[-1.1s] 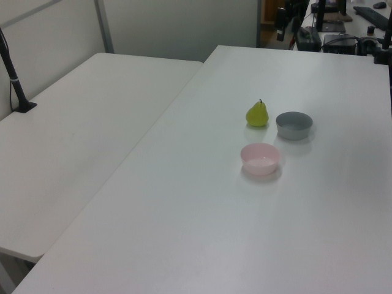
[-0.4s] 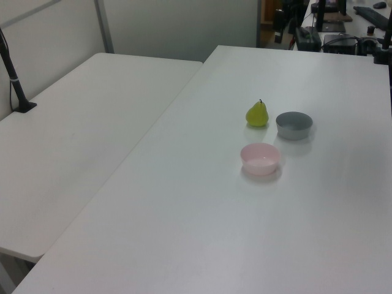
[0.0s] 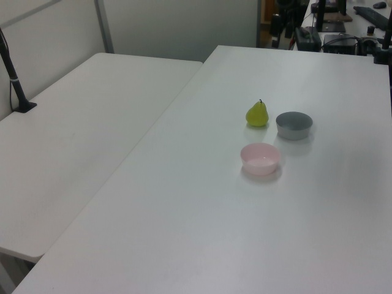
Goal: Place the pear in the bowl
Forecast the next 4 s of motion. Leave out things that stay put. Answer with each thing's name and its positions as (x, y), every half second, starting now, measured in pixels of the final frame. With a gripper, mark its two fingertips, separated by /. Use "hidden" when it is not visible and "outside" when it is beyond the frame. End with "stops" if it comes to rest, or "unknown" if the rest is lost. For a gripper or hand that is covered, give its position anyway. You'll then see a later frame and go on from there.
green pear: (257, 115) (257, 115) (257, 115) (257, 115) (257, 114) (256, 99) (253, 104) (249, 138) (252, 153)
gripper: (287, 39)/(275, 48) (268, 69)/(258, 81) (260, 94)/(254, 107) (261, 104)/(257, 119) (261, 109)/(258, 119) (259, 92)/(256, 101) (254, 96)/(252, 106) (251, 134)/(251, 146) (253, 143)/(254, 159)

